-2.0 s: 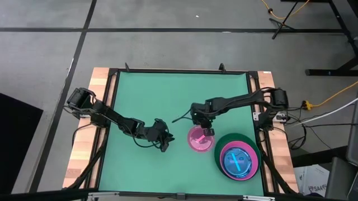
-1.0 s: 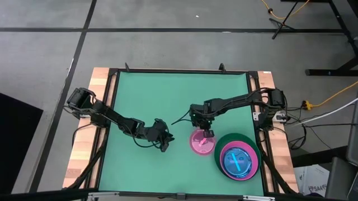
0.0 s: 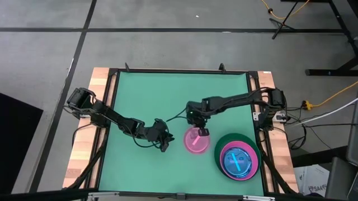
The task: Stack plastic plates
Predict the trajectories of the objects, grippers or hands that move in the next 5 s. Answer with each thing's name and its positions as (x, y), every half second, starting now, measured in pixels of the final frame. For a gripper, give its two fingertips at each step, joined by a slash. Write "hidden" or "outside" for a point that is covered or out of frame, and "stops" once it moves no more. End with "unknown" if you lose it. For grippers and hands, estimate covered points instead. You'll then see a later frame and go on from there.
translucent pink plate: (197, 140) (195, 138) (201, 148) (209, 157) (226, 160) (237, 162) stops
robot's right gripper: (195, 127)/(195, 127) (194, 125)/(194, 125) (192, 127)/(192, 127) (203, 145)/(203, 145) (221, 152)/(221, 152) (226, 153)/(226, 153) (227, 152)/(227, 152) (225, 153)/(225, 153) (226, 153)/(224, 150) (221, 149)/(219, 147) (215, 151)/(213, 149)

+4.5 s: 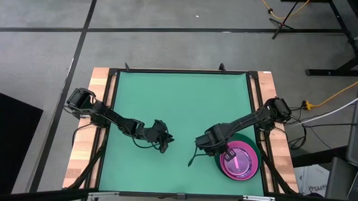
robot's left gripper: (173, 137)/(174, 140) (173, 137)/(174, 140) (173, 136)/(174, 139) (180, 139)/(180, 142) (181, 141)/(180, 145) (182, 140)/(181, 145) (172, 131)/(171, 136) (146, 108)/(145, 113) (138, 103)/(138, 108) (129, 94)/(130, 99) (130, 100)/(131, 105)
robot's right gripper: (221, 149)/(219, 147) (215, 151)/(213, 149) (193, 152)/(191, 149) (184, 152)/(182, 149) (195, 137)/(193, 134) (218, 124)/(216, 121) (225, 123)/(225, 120) (234, 117)/(234, 114) (235, 116)/(236, 113) (230, 120)/(230, 117) (227, 123)/(227, 120)

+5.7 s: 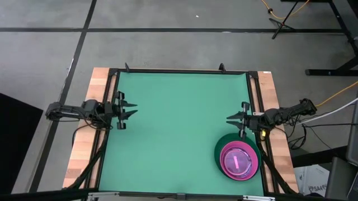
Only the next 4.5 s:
robot's right gripper: (226, 122)/(227, 119) (226, 117)/(227, 114) (224, 111)/(225, 108) stops

